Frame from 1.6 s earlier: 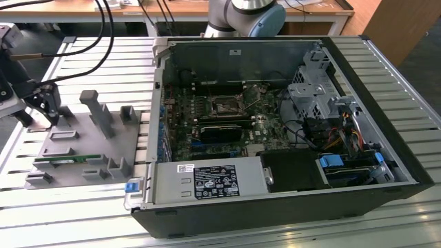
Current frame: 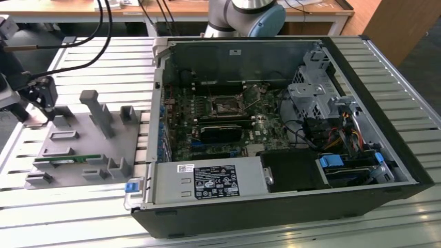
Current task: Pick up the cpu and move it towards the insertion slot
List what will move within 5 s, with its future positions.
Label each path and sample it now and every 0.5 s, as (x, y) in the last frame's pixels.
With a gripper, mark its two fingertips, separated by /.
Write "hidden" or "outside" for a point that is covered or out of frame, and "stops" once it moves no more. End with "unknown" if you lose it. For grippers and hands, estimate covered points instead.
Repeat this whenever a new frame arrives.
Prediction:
square metallic CPU: (36, 118) (34, 116) (33, 114) (32, 113) (31, 111) (30, 110) (28, 108) (27, 106) (26, 104) stops
black two-finger gripper: (23, 120)/(52, 118) (21, 118)/(50, 116) (20, 116)/(49, 114) (18, 114)/(48, 112) (17, 113)/(47, 111) (15, 111)/(46, 109) (14, 109)/(45, 107) (13, 107)/(43, 105) (12, 106)/(43, 104) (11, 104)/(42, 102) (10, 103)/(41, 101)

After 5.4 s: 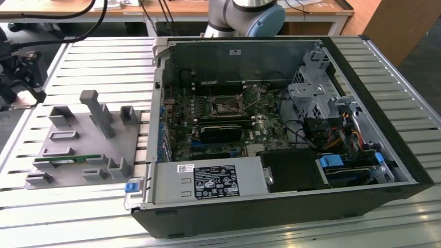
square metallic CPU: (23, 101) (23, 99) (22, 98) (21, 97) (20, 96) (20, 95) (19, 94) (17, 93) (15, 90) (12, 86) (10, 82)
black two-finger gripper: (9, 102)/(41, 100) (8, 101)/(40, 99) (7, 99)/(39, 97) (7, 98)/(39, 96) (6, 97)/(38, 95) (5, 96)/(38, 94) (4, 96)/(37, 93) (2, 95)/(36, 92) (2, 91)/(34, 89) (1, 87)/(31, 85) (1, 83)/(28, 81)

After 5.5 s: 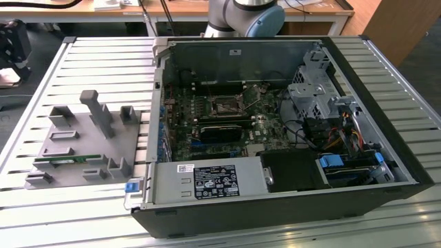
square metallic CPU: (7, 78) (3, 72) (2, 67) (3, 65) (4, 62) (6, 60) (9, 59) (14, 59) (19, 59) (24, 59) (28, 59)
black two-finger gripper: (0, 79)/(25, 76) (0, 73)/(22, 70) (0, 69)/(20, 66) (0, 66)/(21, 64) (0, 64)/(22, 62) (0, 62)/(23, 59) (1, 61)/(26, 58) (4, 60)/(32, 58) (6, 60)/(37, 58) (8, 60)/(42, 57) (12, 60)/(46, 57)

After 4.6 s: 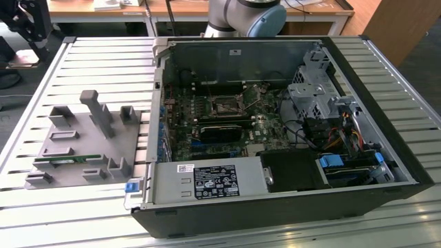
square metallic CPU: (25, 59) (29, 59) (33, 59) (37, 59) (41, 58) (45, 58) (49, 58) (53, 58) (57, 58) (62, 58) (68, 58)
black two-finger gripper: (9, 60)/(43, 57) (13, 60)/(47, 57) (17, 60)/(51, 57) (22, 59)/(55, 57) (26, 59)/(59, 57) (30, 59)/(63, 57) (34, 59)/(67, 57) (38, 59)/(71, 57) (41, 59)/(74, 57) (47, 59)/(79, 57) (53, 59)/(85, 57)

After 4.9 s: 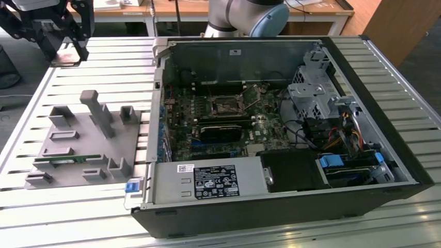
square metallic CPU: (67, 58) (73, 58) (78, 58) (84, 58) (89, 57) (94, 57) (100, 57) (104, 57) (108, 56) (111, 55) (115, 55)
black two-finger gripper: (52, 59)/(84, 57) (58, 59)/(90, 57) (63, 59)/(95, 57) (69, 59)/(101, 56) (74, 59)/(105, 56) (80, 58)/(111, 56) (86, 58)/(117, 56) (89, 58)/(120, 56) (93, 57)/(124, 56) (96, 56)/(127, 55) (101, 56)/(132, 55)

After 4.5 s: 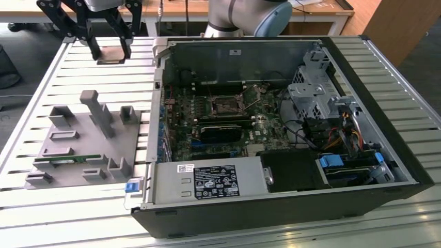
square metallic CPU: (111, 55) (115, 55) (120, 55) (124, 55) (129, 54) (134, 54) (139, 54) (144, 54) (149, 54) (153, 54) (158, 54)
black two-finger gripper: (96, 56)/(127, 55) (101, 56)/(132, 55) (105, 56)/(136, 55) (110, 56)/(140, 55) (114, 56)/(144, 54) (119, 56)/(149, 54) (124, 56)/(154, 54) (129, 56)/(159, 54) (134, 56)/(164, 54) (138, 56)/(168, 54) (143, 55)/(173, 54)

